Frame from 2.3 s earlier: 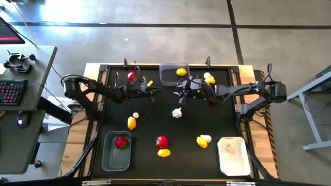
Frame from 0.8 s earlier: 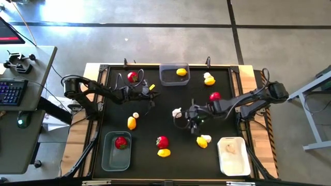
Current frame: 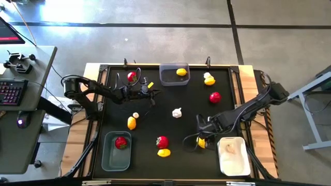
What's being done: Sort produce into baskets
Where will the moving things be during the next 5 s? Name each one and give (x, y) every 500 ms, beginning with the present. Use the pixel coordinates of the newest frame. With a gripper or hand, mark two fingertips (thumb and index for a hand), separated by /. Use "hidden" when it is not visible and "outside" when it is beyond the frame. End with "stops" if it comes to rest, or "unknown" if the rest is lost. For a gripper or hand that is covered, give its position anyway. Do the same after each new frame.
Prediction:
white garlic bulb: hidden hidden hidden (203, 138) (214, 143) hidden hidden hidden hidden (223, 151) (223, 151)
left gripper: (161, 91)/(161, 90) (161, 91)/(161, 90) (161, 91)/(161, 90) (161, 91)/(161, 90) (161, 91)/(161, 90) (161, 92)/(161, 91) (161, 92)/(161, 91) (161, 92)/(161, 91) (160, 96)/(160, 94) (154, 104)/(154, 99) (140, 116)/(143, 109)
right gripper: (208, 144)/(203, 134) (208, 145)/(203, 136) (207, 143)/(204, 136) (206, 142)/(202, 136) (216, 146)/(212, 141) (225, 153)/(220, 148) (225, 154)/(221, 149) (227, 154)/(220, 148) (220, 148)/(214, 139) (204, 136)/(200, 126) (180, 122)/(180, 112)

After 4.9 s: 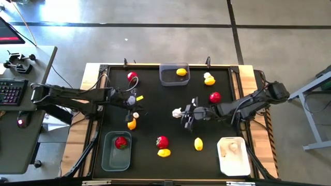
orange-yellow lemon: (131, 123) (131, 123) (131, 123) (131, 123) (131, 123) (131, 123) (131, 123) (141, 113) (155, 89) (167, 69) (168, 68)
left gripper: (142, 114)/(144, 107) (132, 126)/(139, 118) (127, 128)/(138, 122) (127, 124)/(139, 122) (126, 122)/(139, 122) (126, 122)/(139, 123) (127, 121)/(137, 125) (136, 112)/(145, 115) (152, 90)/(159, 89) (165, 72)/(170, 65) (166, 72)/(170, 64)
right gripper: (180, 123)/(180, 113) (180, 120)/(180, 111) (180, 119)/(180, 110) (180, 119)/(180, 110) (180, 119)/(180, 110) (180, 119)/(180, 110) (180, 119)/(180, 110) (179, 118)/(179, 109) (179, 114)/(179, 106) stops

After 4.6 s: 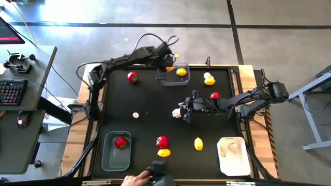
orange-yellow lemon: (169, 66) (168, 68) (169, 69) (166, 73) stops
left gripper: (168, 70)/(172, 62) (165, 72)/(170, 65) (165, 74)/(172, 64) (166, 71)/(173, 60) (163, 81)/(167, 72) (157, 100)/(158, 95) (156, 113)/(156, 110) (157, 114)/(157, 112) (158, 114)/(158, 112) (158, 114)/(158, 112) (156, 116)/(156, 114)
right gripper: (178, 113)/(178, 104) (178, 113)/(178, 104) (178, 113)/(178, 104) (179, 113)/(179, 104) (179, 114)/(179, 106) (178, 116)/(178, 109) (173, 136)/(174, 129) (166, 151)/(167, 142) (164, 156)/(165, 146) (164, 155)/(165, 145) (164, 148)/(165, 139)
human hand: (152, 177)/(148, 171) (152, 170)/(149, 164) (157, 169)/(153, 162) (154, 176)/(155, 170) outside outside outside outside outside outside outside

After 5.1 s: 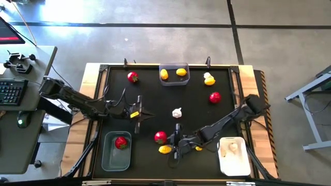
left gripper: (156, 116)/(156, 115) (146, 120)/(146, 118) (146, 120)/(146, 118) (146, 120)/(146, 118) (147, 120)/(147, 118) (147, 120)/(147, 118) (147, 120)/(147, 118) (147, 119)/(147, 118) (147, 120)/(147, 118) (145, 120)/(145, 119) (141, 121)/(141, 119)
right gripper: (164, 147)/(165, 137) (163, 146)/(164, 136) (161, 139)/(163, 128) (159, 141)/(161, 129) (158, 144)/(157, 131) (161, 146)/(157, 133) (164, 145)/(161, 132) (166, 144)/(163, 132) (166, 144)/(163, 133) (164, 140)/(162, 129) (159, 133)/(158, 122)

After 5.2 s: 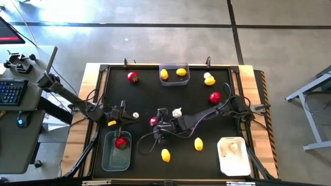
red strawberry: (156, 122) (152, 119) (150, 119) (149, 121) (148, 121) (149, 121) (150, 116) (151, 112) (151, 108) (151, 105) (143, 114)
left gripper: (139, 121)/(139, 120) (140, 124)/(141, 117) (142, 126)/(143, 116) (145, 127)/(146, 116) (146, 128)/(147, 116) (147, 126)/(147, 115) (147, 121)/(147, 111) (148, 117)/(147, 107) (149, 113)/(147, 104) (149, 111)/(147, 103) (140, 119)/(141, 110)
right gripper: (155, 128)/(155, 117) (153, 124)/(152, 113) (152, 124)/(150, 114) (151, 126)/(148, 116) (151, 127)/(147, 117) (151, 126)/(148, 117) (153, 121)/(148, 116) (155, 117)/(149, 115) (157, 118)/(151, 116) (159, 127)/(158, 121) (160, 121)/(159, 118)

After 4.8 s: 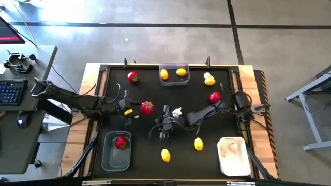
red strawberry: (147, 107) (137, 125) (114, 138) hidden hidden hidden (111, 141) stops
left gripper: (145, 112)/(144, 104) (133, 129)/(136, 120) (112, 143)/(118, 135) (109, 144)/(116, 138) (108, 145)/(116, 140) (108, 145)/(116, 141) (107, 145)/(116, 138) (107, 145)/(116, 136) (107, 145)/(116, 135) (112, 146)/(120, 134) (127, 143)/(132, 132)
right gripper: (157, 125)/(155, 120) (165, 117)/(165, 115) (168, 116)/(168, 115) (168, 116)/(168, 115) (168, 116)/(168, 115) (168, 116)/(168, 115) (168, 115)/(168, 114) (168, 114)/(168, 113) (168, 114)/(168, 113) (169, 112)/(169, 110) (179, 98)/(180, 96)

